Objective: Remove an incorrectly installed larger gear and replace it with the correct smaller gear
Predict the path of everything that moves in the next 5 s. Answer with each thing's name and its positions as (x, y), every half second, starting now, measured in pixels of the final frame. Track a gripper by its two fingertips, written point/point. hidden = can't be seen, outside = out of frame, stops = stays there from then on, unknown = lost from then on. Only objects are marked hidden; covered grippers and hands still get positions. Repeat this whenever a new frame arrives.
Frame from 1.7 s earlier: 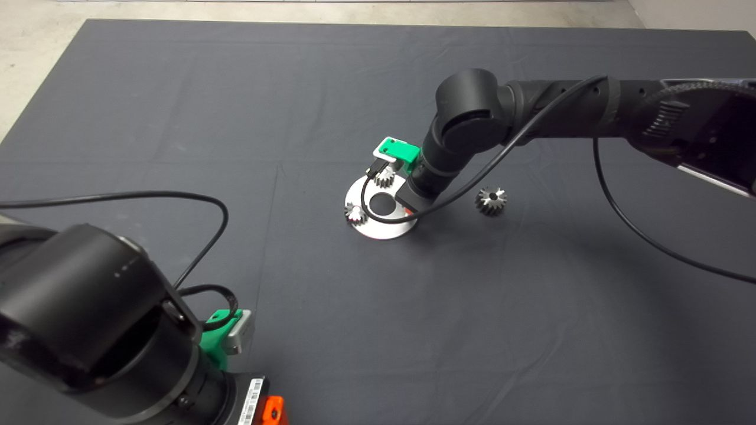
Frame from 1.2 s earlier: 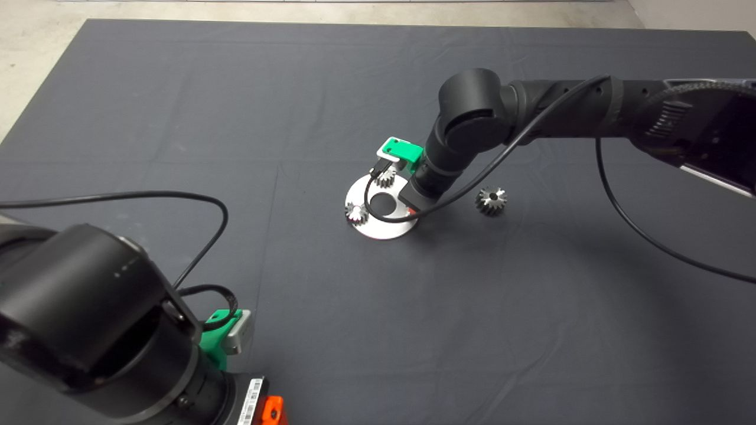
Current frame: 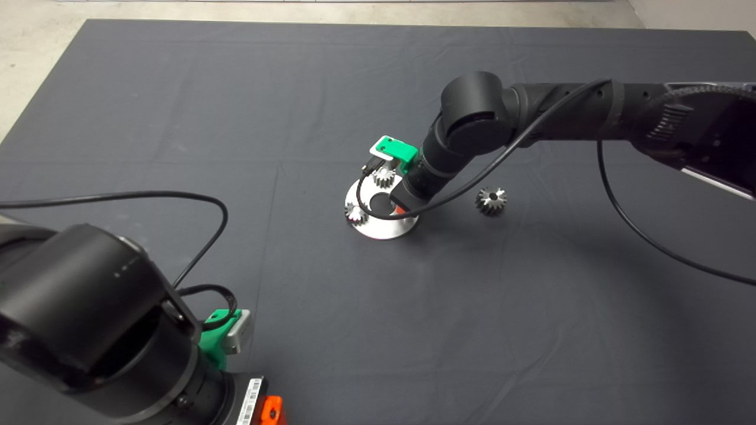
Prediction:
robot's right gripper: (401, 209)/(412, 197) (400, 215)/(411, 202) (401, 214)/(412, 202) (408, 214)/(418, 201) (409, 215)/(420, 202) (408, 217)/(419, 203) (404, 217)/(414, 204) (404, 218)/(415, 205) (405, 218)/(416, 206) stops

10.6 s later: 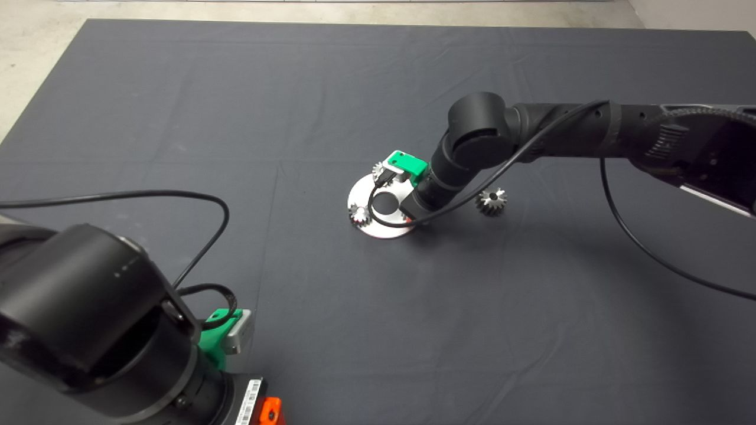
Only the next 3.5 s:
robot's right gripper: (411, 221)/(421, 210) (412, 217)/(423, 205) (410, 204)/(424, 189) (424, 192)/(441, 173) (496, 206)/(518, 185) (581, 321)/(616, 291) (622, 382)/(672, 349) (622, 388)/(678, 350)

